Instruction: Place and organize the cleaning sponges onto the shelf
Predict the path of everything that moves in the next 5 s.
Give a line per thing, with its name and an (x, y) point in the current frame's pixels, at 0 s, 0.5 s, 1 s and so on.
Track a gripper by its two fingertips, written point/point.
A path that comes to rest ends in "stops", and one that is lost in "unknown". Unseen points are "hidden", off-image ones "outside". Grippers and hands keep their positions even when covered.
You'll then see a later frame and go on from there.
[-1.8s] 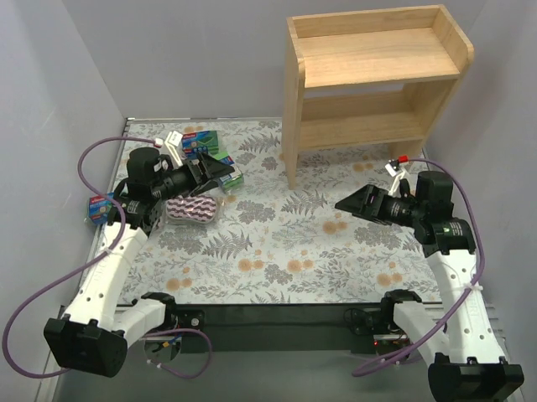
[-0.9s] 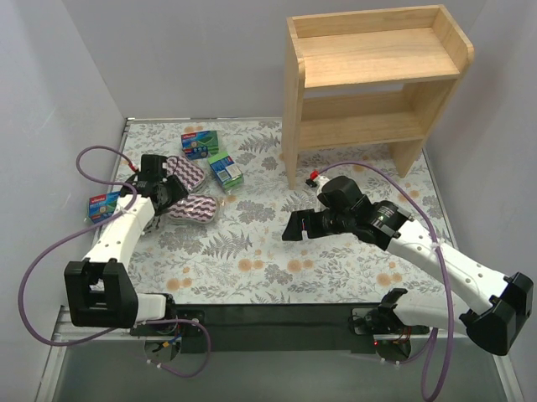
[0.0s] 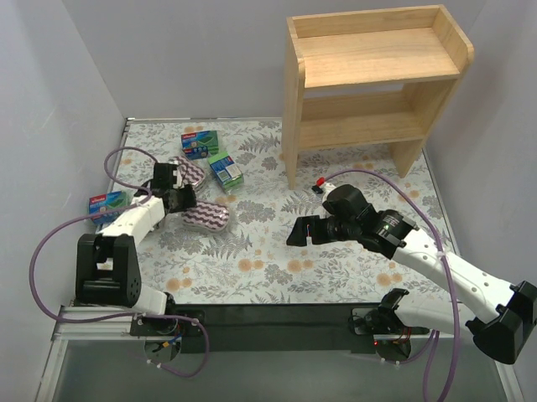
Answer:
purple zigzag sponge pack: (206, 216) (253, 236) (259, 237) (264, 238) (266, 234) (267, 232) (267, 232) (266, 234) (286, 220) (323, 192) (361, 162)
left gripper: (196, 203)/(188, 209) (237, 227)/(232, 233) (244, 227)/(238, 233) (250, 227)/(244, 234) (251, 230)/(245, 237) (252, 230)/(246, 237) (252, 229)/(246, 236) (253, 228)/(243, 236) (254, 203)/(238, 214) (251, 168)/(232, 183) (247, 167)/(228, 182)
right gripper: (286, 244)/(301, 245) (289, 246)/(302, 246) (284, 240)/(298, 240) (280, 234)/(293, 233) (279, 235)/(295, 234) (277, 230)/(292, 229) (280, 227)/(293, 226) (284, 230)/(291, 229) (306, 220)/(310, 221) (343, 200)/(347, 202) (376, 175)/(379, 178)

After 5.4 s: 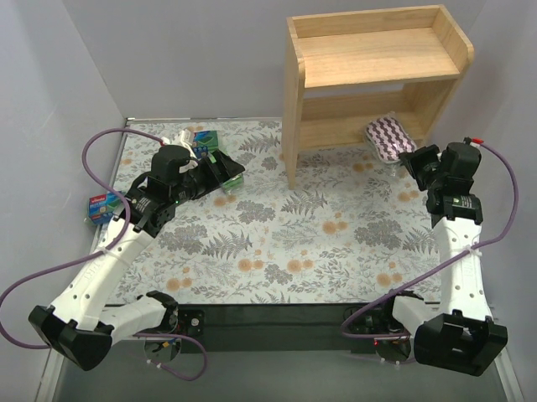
purple zigzag sponge pack: (390, 140) (404, 124) (403, 111) stops
purple zigzag sponge pack: hidden hidden hidden hidden hidden (187, 174) (189, 173) (199, 187) (218, 212) (258, 232) (297, 232)
left gripper: (245, 168)/(227, 183) (243, 173)/(225, 189) (243, 178)/(223, 193) (244, 179)/(222, 197) (232, 182)/(212, 200) (204, 172)/(186, 195) (187, 165)/(176, 184) (193, 183)/(186, 195) (210, 212)/(203, 220) (250, 231)/(243, 239) (290, 230)/(284, 238)
right gripper: (399, 156)/(403, 159) (409, 138)/(411, 142) (409, 124)/(411, 128) (407, 120)/(409, 126) (400, 132)/(404, 150) (369, 181)/(382, 199) (348, 223)/(367, 235) (346, 235)/(365, 246) (340, 241)/(358, 252) (321, 242)/(338, 252) (310, 235)/(327, 246)

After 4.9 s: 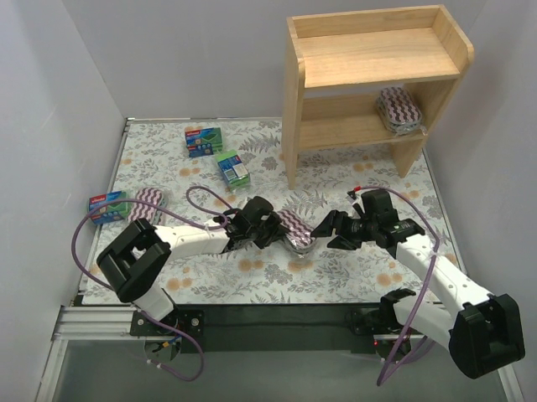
purple zigzag sponge pack: (295, 231) (302, 234) (303, 234) (324, 194) (344, 155) (359, 127) (363, 119) stops
left gripper: (289, 229)/(283, 238) (295, 234)/(289, 240) (298, 235)/(289, 242) (281, 224)/(269, 236) (264, 212)/(248, 230) (252, 205)/(233, 225) (244, 206)/(226, 226) (225, 204)/(206, 223) (192, 191)/(173, 209) (156, 188)/(137, 209) (154, 189)/(136, 209)
right gripper: (310, 234)/(327, 245) (310, 235)/(326, 248) (314, 244)/(321, 250) (336, 208)/(342, 213) (358, 172)/(363, 176) (372, 145)/(375, 149) (371, 134)/(375, 138) (369, 125)/(373, 134) (370, 116)/(373, 137) (337, 185)/(349, 199) (333, 227)/(347, 239)

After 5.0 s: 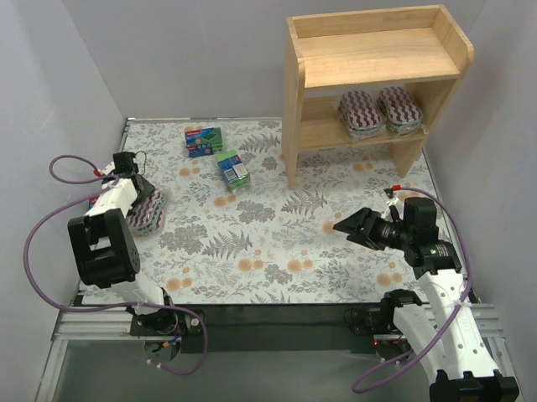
purple zigzag sponge pack: (147, 211) (208, 226) (269, 241) (299, 248) (304, 249) (311, 245) (313, 238) (313, 235) (312, 232) (313, 234) (319, 209)
left gripper: (154, 189)/(136, 209) (203, 199)/(186, 215) (252, 208)/(236, 222) (266, 222)/(262, 232) (290, 242)/(285, 254) (306, 252)/(301, 265) (308, 245)/(302, 259) (307, 240)/(302, 253) (306, 238)/(302, 251) (292, 225)/(278, 233) (260, 196)/(240, 203)
right gripper: (333, 227)/(347, 239) (333, 231)/(348, 242) (332, 235)/(349, 245) (337, 247)/(347, 252) (334, 255)/(341, 256) (319, 235)/(328, 237) (320, 222)/(334, 228) (327, 228)/(341, 234) (327, 235)/(335, 238) (330, 239)/(334, 241) (339, 217)/(343, 220)

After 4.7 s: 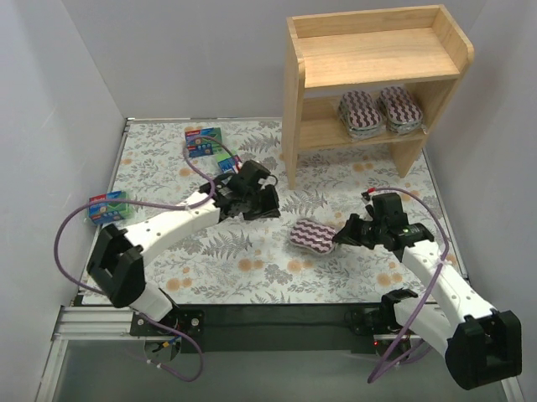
purple zigzag sponge pack: (314, 236) (323, 186) (344, 145) (334, 121) (319, 120) stops
green and blue sponge pack: (233, 170) (233, 170) (233, 170) (233, 170) (233, 170) (233, 170) (233, 170) (233, 170) (234, 170) (242, 182) (277, 228)
left gripper: (279, 214)/(257, 219) (243, 180)/(225, 189) (238, 183)/(218, 193) (236, 184)/(215, 194) (232, 190)/(212, 199) (234, 191)/(216, 202) (232, 185)/(216, 199) (229, 172)/(215, 186) (230, 165)/(218, 176) (239, 176)/(229, 185) (271, 222)/(262, 231)
right gripper: (332, 240)/(336, 242) (344, 197)/(348, 200) (360, 157)/(363, 161) (346, 132)/(349, 137) (321, 126)/(323, 132) (316, 126)/(319, 137) (319, 126)/(326, 144) (326, 173)/(340, 190) (328, 227)/(347, 238) (329, 242)/(348, 251) (324, 243)/(342, 254)

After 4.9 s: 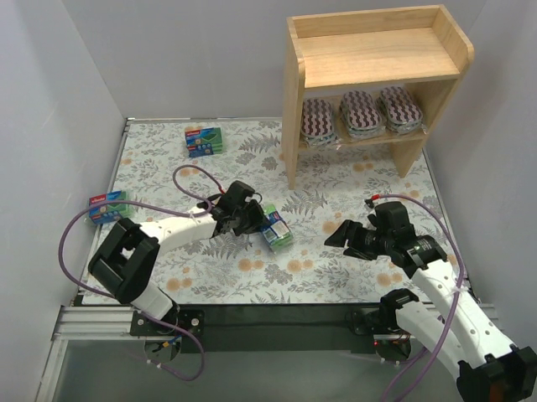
green and blue sponge pack: (274, 227) (286, 231) (298, 235) (307, 238) (309, 236) (322, 181) (356, 97) (395, 55) (417, 43) (430, 38) (429, 37)
left gripper: (269, 222)/(260, 230) (279, 220)/(267, 232) (289, 219)/(275, 234) (292, 217)/(276, 235) (269, 213)/(254, 232) (248, 192)/(232, 210) (244, 194)/(229, 212) (241, 192)/(226, 210) (238, 192)/(223, 211) (236, 194)/(221, 213) (226, 183)/(207, 207)
right gripper: (325, 243)/(343, 254) (322, 243)/(338, 253) (319, 243)/(334, 253) (317, 242)/(329, 251) (321, 240)/(327, 243) (336, 189)/(340, 192) (373, 103)/(377, 107) (406, 48)/(411, 57) (425, 43)/(429, 51) (437, 39)/(440, 48) (439, 40)/(440, 57)

